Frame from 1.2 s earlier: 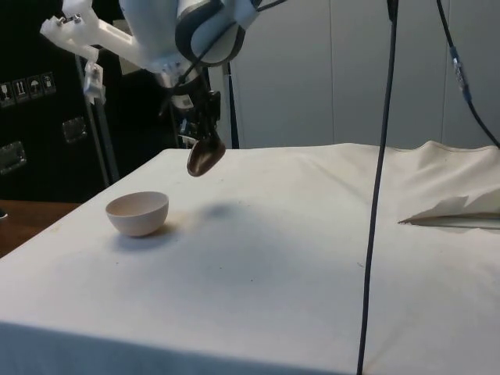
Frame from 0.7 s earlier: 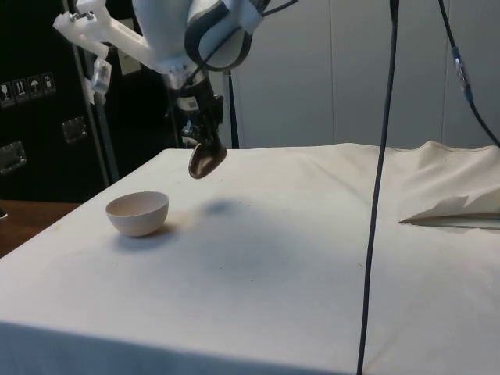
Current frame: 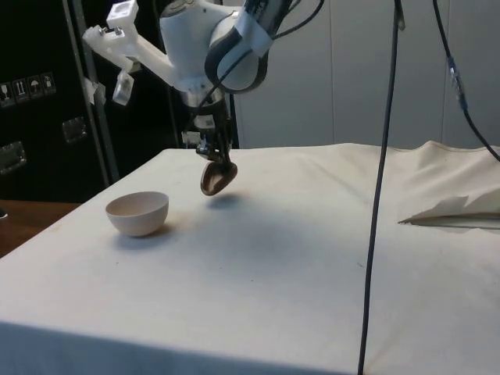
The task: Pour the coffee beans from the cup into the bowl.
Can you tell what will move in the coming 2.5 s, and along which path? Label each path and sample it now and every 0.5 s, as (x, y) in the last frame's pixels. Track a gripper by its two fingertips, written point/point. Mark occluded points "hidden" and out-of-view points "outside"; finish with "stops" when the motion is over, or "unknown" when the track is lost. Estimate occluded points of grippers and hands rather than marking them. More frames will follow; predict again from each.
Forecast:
small brown cup: (219, 178) (223, 186) (222, 190) (223, 191) stops
black robot gripper: (224, 170)/(227, 166) (227, 177)/(230, 174) (226, 181)/(228, 178) (226, 185)/(229, 181) (223, 186)/(235, 174) (217, 173)/(234, 160)

